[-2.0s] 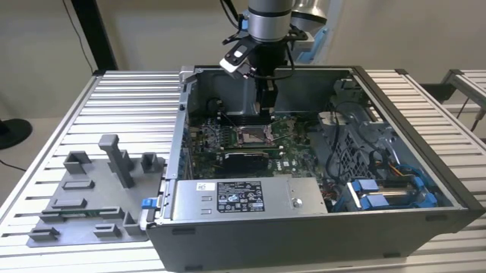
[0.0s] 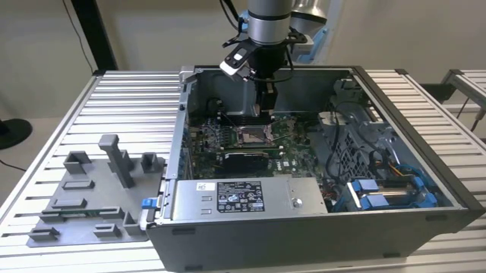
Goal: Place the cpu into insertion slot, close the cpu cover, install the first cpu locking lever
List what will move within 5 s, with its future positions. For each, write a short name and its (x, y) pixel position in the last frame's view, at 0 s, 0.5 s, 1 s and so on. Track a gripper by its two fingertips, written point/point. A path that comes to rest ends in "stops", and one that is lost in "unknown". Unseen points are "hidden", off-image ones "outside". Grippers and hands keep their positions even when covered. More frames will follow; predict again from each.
square silver CPU: (264, 115) (264, 115) (264, 116) (264, 116) (264, 117) (263, 119) (262, 120) (260, 123) (258, 126) (256, 128) (255, 130)
gripper: (262, 112)/(262, 112) (262, 113)/(262, 113) (262, 113)/(262, 113) (262, 113)/(262, 113) (262, 114)/(262, 114) (261, 116)/(261, 116) (259, 119)/(259, 119) (258, 121)/(258, 121) (257, 123)/(257, 123) (256, 126)/(256, 126) (254, 127)/(254, 127)

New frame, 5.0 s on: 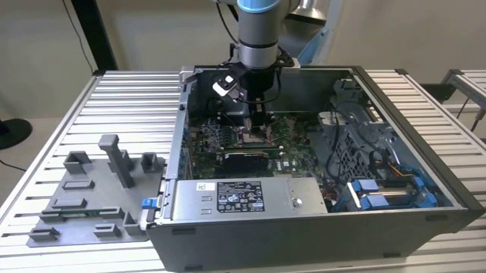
gripper: (254, 127)/(254, 127) (254, 129)/(254, 129) (253, 130)/(253, 130) (253, 132)/(253, 132) (253, 133)/(253, 133) (253, 134)/(253, 134) stops

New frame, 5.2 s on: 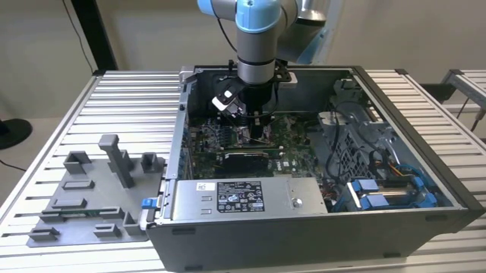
gripper: (253, 138)/(253, 138) (255, 146)/(251, 123) (256, 141)/(252, 117) (257, 134)/(252, 111) (257, 130)/(253, 107) (255, 121)/(255, 121) (255, 121)/(255, 121) (255, 121)/(255, 121) (257, 121)/(257, 121) (267, 121)/(267, 121) (277, 121)/(277, 121)

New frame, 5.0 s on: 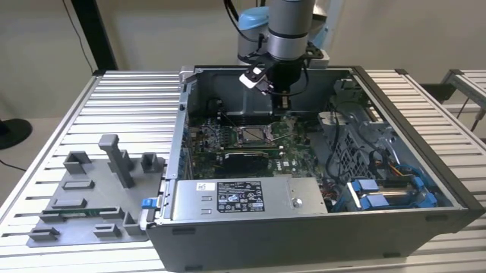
gripper: (277, 121)/(277, 121) (285, 121)/(285, 121) (294, 122)/(294, 122) (301, 123)/(301, 123) (302, 123)/(302, 123) (301, 125)/(301, 125) (300, 127)/(300, 127) (298, 128)/(298, 128) (296, 129)/(296, 129) (296, 127)/(296, 127) (293, 126)/(293, 126)

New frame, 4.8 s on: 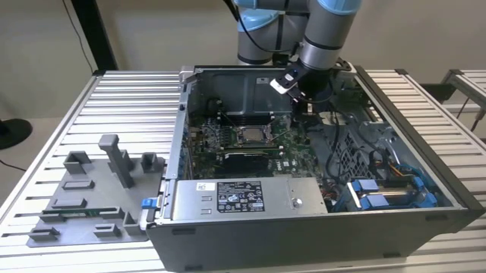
metal CPU cover frame: (278, 127) (276, 126) (273, 125) (269, 125) (263, 126) (254, 133) stops
gripper: (294, 126)/(294, 126) (290, 126)/(290, 126) (284, 126)/(284, 126) (278, 126)/(278, 126) (270, 126)/(270, 126) (261, 127)/(261, 127) (253, 127)/(253, 127) (245, 127)/(245, 127) (238, 127)/(238, 127) (233, 128)/(233, 128) (229, 128)/(229, 128)

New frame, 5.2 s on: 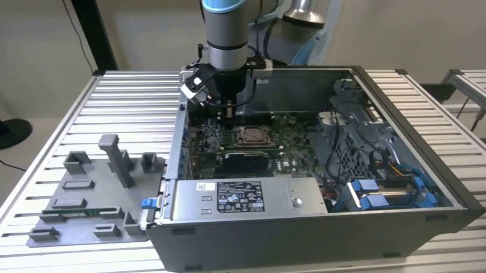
thin metal locking lever: (229, 121) (232, 121) (236, 122) (238, 123) (241, 125) (244, 126) stops
gripper: (230, 129)/(230, 129) (234, 131)/(234, 131) (235, 133)/(235, 133) (237, 134)/(237, 134) (239, 135)/(239, 135) (239, 136)/(239, 136) (239, 136)/(239, 136) (238, 133)/(238, 133) (236, 131)/(236, 131) (231, 131)/(231, 131) (228, 131)/(228, 131)

